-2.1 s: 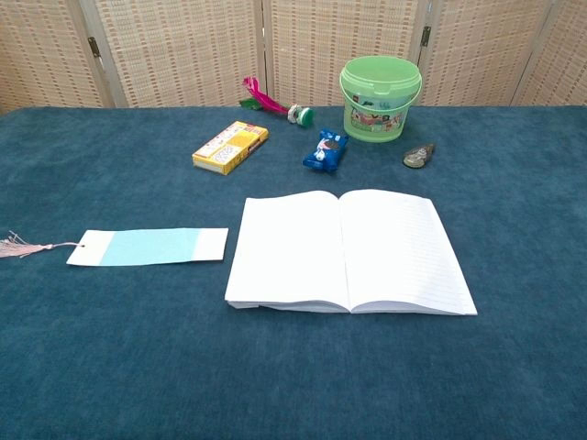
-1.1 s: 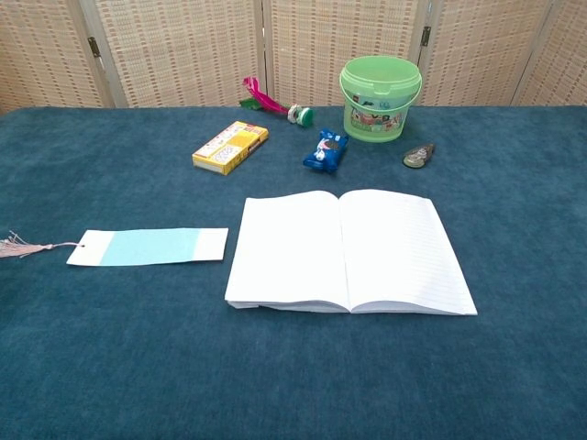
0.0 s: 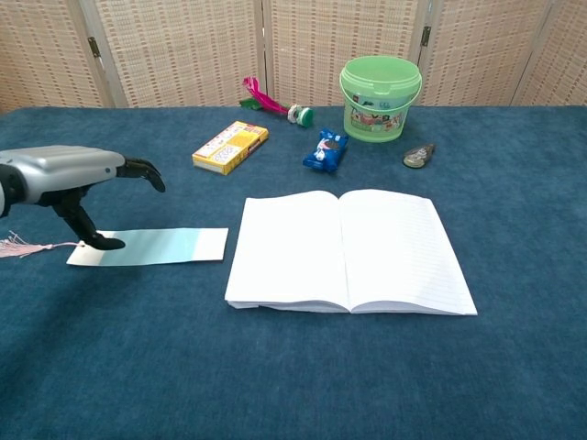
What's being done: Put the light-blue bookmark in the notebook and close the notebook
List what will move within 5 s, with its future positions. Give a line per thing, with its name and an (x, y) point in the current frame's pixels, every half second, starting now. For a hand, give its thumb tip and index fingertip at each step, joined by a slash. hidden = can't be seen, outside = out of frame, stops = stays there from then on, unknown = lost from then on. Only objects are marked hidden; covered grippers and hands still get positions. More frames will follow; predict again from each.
light-blue bookmark with pink tassel: (150, 247) (150, 247) (150, 247) (150, 248) (151, 247) (155, 239) (186, 210) (275, 176) (331, 138) (357, 186) (370, 238)
left robot hand: (123, 245)/(163, 190) (140, 262)/(172, 216) (145, 268)/(174, 223) (151, 270)/(177, 229) (153, 268)/(178, 229) (155, 261)/(180, 221) (181, 234)/(214, 192) (260, 205)/(306, 159) (316, 164)/(357, 122) (342, 208)/(387, 171) (350, 244)/(410, 199)

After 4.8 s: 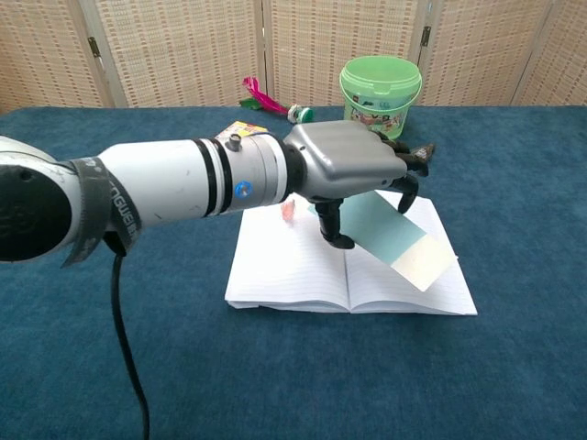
light-blue bookmark with pink tassel: (370, 227) (370, 254) (370, 254) (370, 254) (370, 254) (370, 254) (370, 254) (370, 254) (376, 252) (386, 248) (386, 248)
left robot hand: (353, 245)/(402, 211) (345, 242)/(422, 182) (270, 185)/(314, 108) (109, 154)/(137, 73) (7, 153)/(28, 62) outside outside outside outside outside outside
right robot hand: outside outside outside outside outside (493, 212)/(450, 189) (364, 236)/(331, 215) (322, 238)/(297, 227) (334, 231)/(314, 221) (374, 217)/(345, 192) (427, 246)/(358, 168)

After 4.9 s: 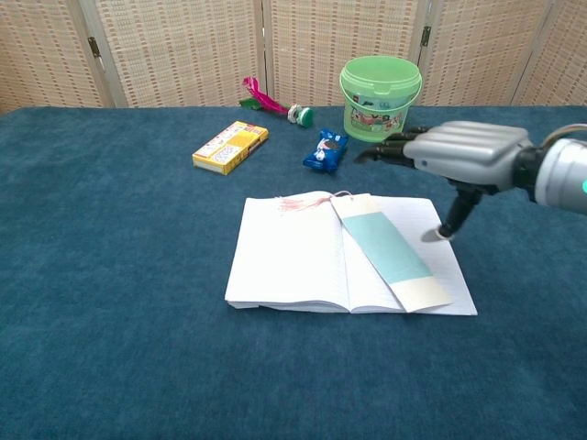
light-blue bookmark with pink tassel: (386, 248) (386, 248) (386, 248) (379, 244) (368, 237) (368, 237) (369, 240) (371, 241) (370, 239) (370, 239) (373, 243)
right robot hand: (423, 238)/(356, 161) (443, 275)/(367, 194) (446, 301)/(362, 219) (413, 303)/(328, 225) (373, 288)/(290, 210) (393, 245)/(358, 221) (391, 250)/(370, 240) (381, 266)/(360, 256) (372, 205)/(349, 191) stops

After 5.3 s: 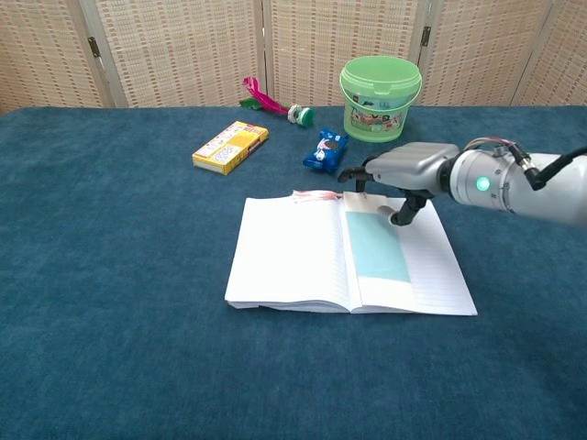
right robot hand: (379, 210)/(360, 192) (393, 224)/(328, 152) (431, 247)/(354, 163) (434, 260)/(357, 177) (412, 265)/(340, 188) (408, 268)/(340, 194) (400, 263)/(334, 190) (406, 234)/(352, 175) (411, 213)/(382, 183) (417, 220)/(390, 193) (414, 227)/(387, 201)

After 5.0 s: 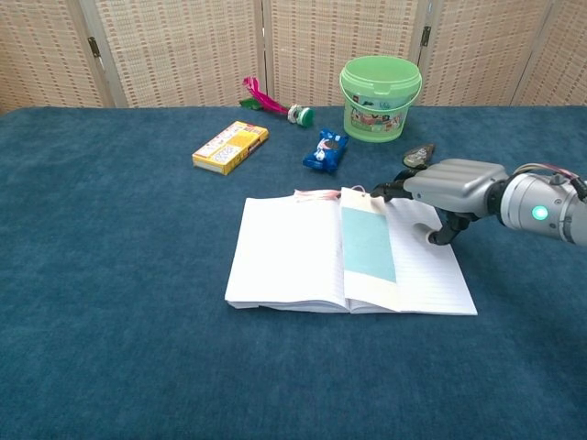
left robot hand: outside outside outside (22, 228)/(58, 163) (124, 265)/(175, 203) (181, 295)/(242, 221) (221, 307)/(281, 234) (244, 312)/(300, 238) (257, 303)/(299, 240) (270, 280)/(288, 253) (275, 262)/(280, 255)
right robot hand: (414, 227)/(387, 201) (407, 224)/(379, 198) (440, 178)/(406, 143) (585, 99)/(554, 49) outside outside outside outside outside outside outside

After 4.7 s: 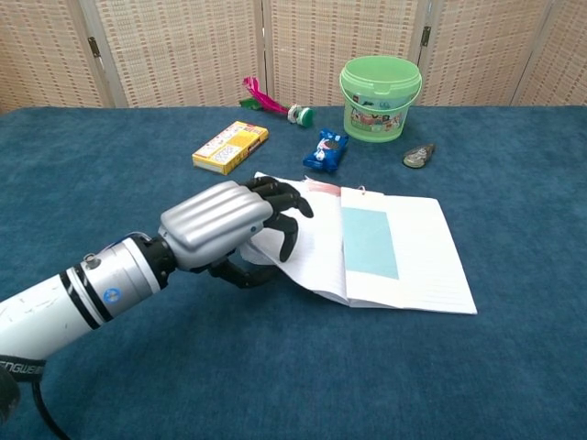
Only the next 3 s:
light-blue bookmark with pink tassel: (369, 244) (364, 244) (309, 251) (322, 268) (327, 268) hidden hidden
lined notebook with yellow and cream cover: (354, 244) (349, 244) (295, 247) (327, 259) (349, 260) (355, 270) (355, 270)
left robot hand: (277, 269)/(283, 259) (273, 258)/(278, 252) (214, 253)/(217, 248) (276, 279)/(283, 271) (310, 271)/(348, 261) (315, 238)/(414, 170) (133, 155)/(168, 61)

